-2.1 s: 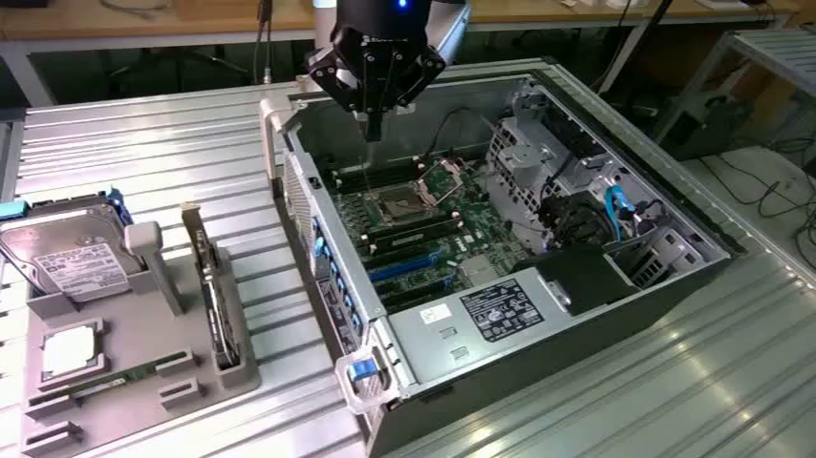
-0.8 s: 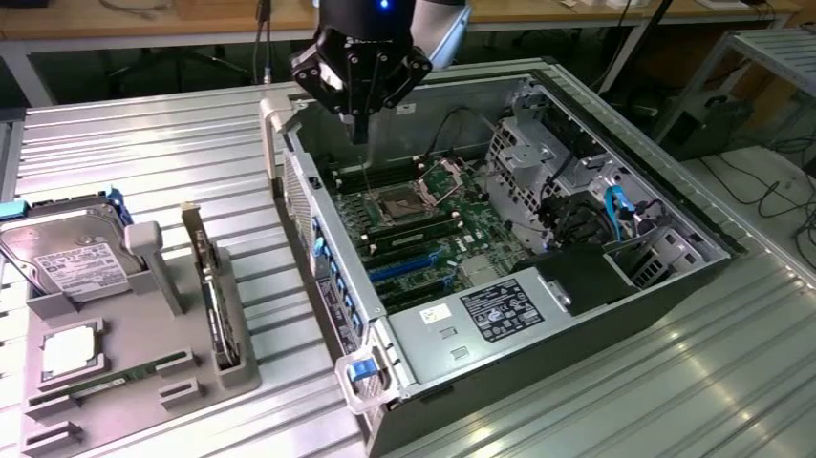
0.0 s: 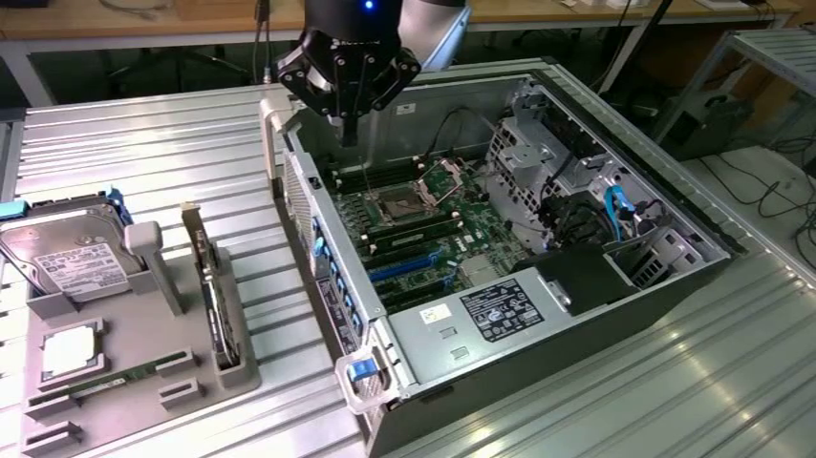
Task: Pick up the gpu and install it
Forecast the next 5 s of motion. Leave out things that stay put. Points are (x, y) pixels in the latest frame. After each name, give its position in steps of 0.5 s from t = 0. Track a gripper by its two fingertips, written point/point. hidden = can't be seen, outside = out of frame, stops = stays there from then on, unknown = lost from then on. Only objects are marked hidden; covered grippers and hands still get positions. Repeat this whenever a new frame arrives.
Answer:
gripper: (348, 140)/(347, 140) (343, 141)/(343, 141) (340, 141)/(339, 142) (336, 143)/(335, 143) (331, 145)/(330, 145) (327, 147)/(327, 147) (321, 151)/(320, 151) (315, 153)/(315, 153) (310, 154)/(310, 154) (304, 157)/(303, 157) (296, 159)/(295, 159)

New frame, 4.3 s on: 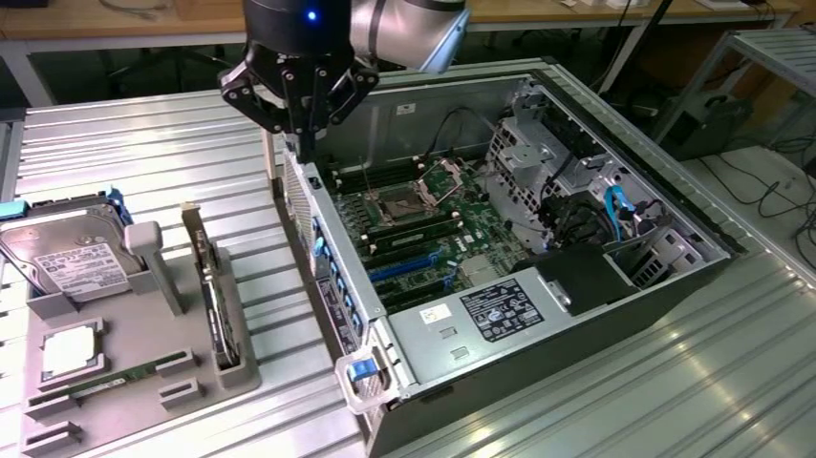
gripper: (306, 156)/(305, 156) (300, 158)/(299, 158) (290, 161)/(290, 161) (282, 164)/(282, 164) (273, 168)/(272, 168) (261, 172)/(260, 172) (251, 175)/(250, 175) (241, 178)/(240, 178) (231, 180)/(230, 180) (220, 183)/(219, 183) (210, 186)/(209, 186)

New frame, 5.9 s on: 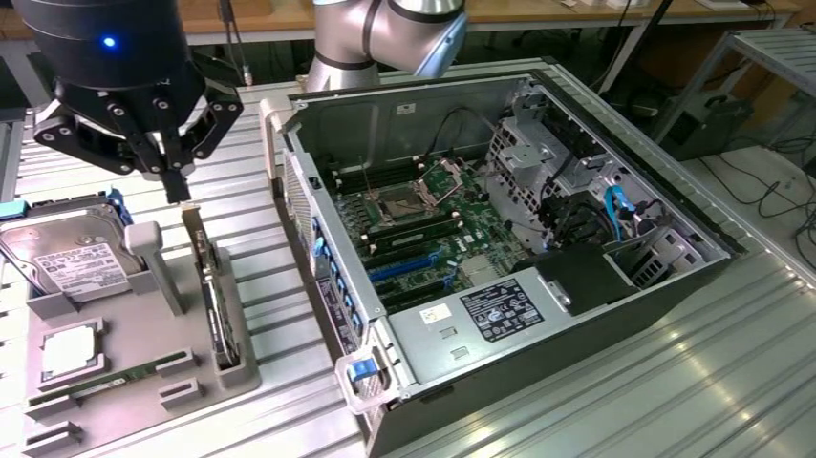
gripper: (180, 193)/(179, 193) (164, 197)/(163, 197) (156, 199)/(155, 200) (156, 199)/(155, 200) (156, 199)/(155, 199) (161, 198)/(150, 201) (180, 193)/(129, 204) (188, 193)/(121, 208) (190, 200)/(125, 216) (197, 207)/(124, 225) (200, 217)/(128, 235)

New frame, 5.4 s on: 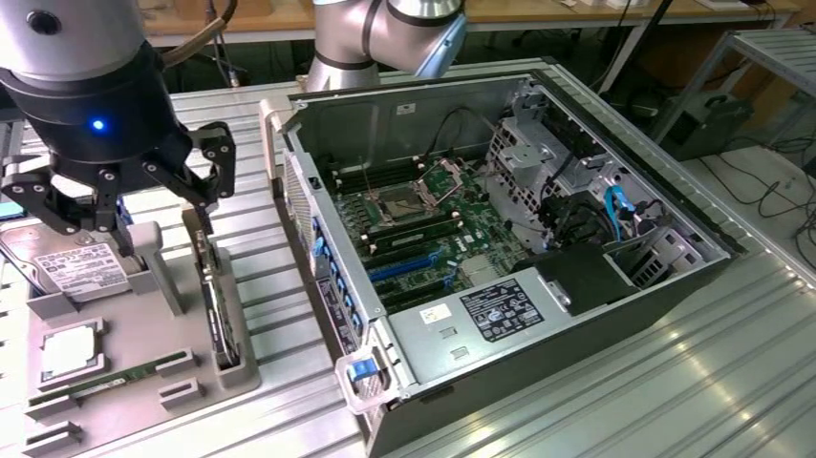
gripper: (203, 226)/(132, 245) (205, 234)/(135, 253) (207, 239)/(138, 258) (208, 243)/(140, 261) (210, 248)/(142, 267) (215, 253)/(149, 271) (221, 257)/(156, 275) (223, 262)/(160, 280) (225, 267)/(163, 286) (226, 274)/(166, 292) (228, 279)/(168, 297)

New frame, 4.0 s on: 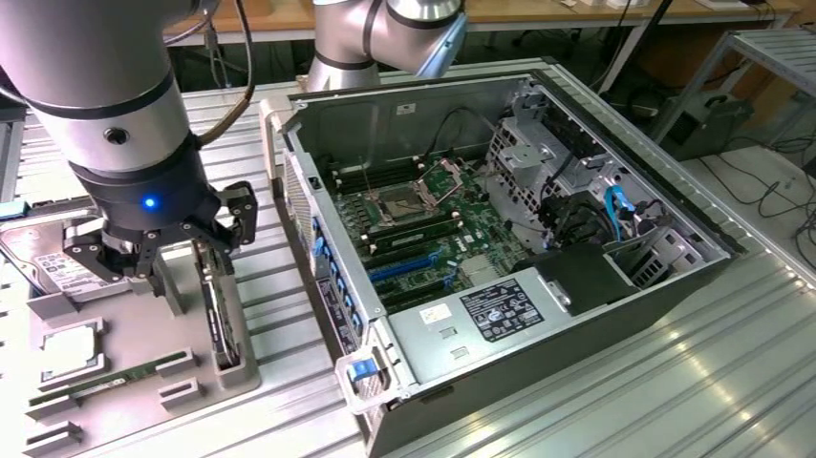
gripper: (225, 267)/(163, 286) (226, 274)/(166, 292) (228, 279)/(168, 297) (229, 284)/(171, 301) (231, 289)/(173, 306) (232, 293)/(175, 310) (234, 297)/(178, 314) (238, 301)/(184, 318) (240, 304)/(186, 321) stops

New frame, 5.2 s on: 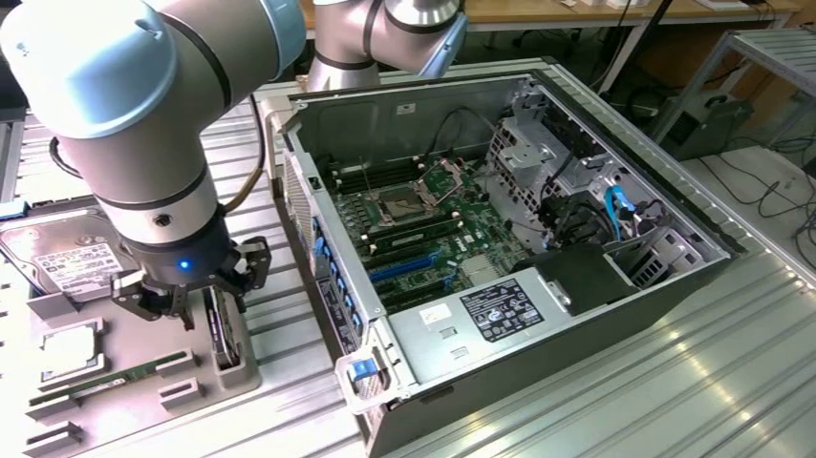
graphics card: (213, 293) (213, 293) (213, 293) (213, 293) (213, 293) (213, 293) (213, 293) (213, 293) (210, 287) (206, 280) (204, 275)
gripper: (239, 307)/(193, 321) (236, 309)/(198, 320) (233, 310)/(203, 320) (229, 312)/(208, 319) (228, 312)/(211, 318) (228, 312)/(211, 318) (228, 312)/(211, 318) (228, 312)/(211, 318) (226, 308)/(209, 313) (223, 300)/(206, 305) (221, 292)/(202, 297)

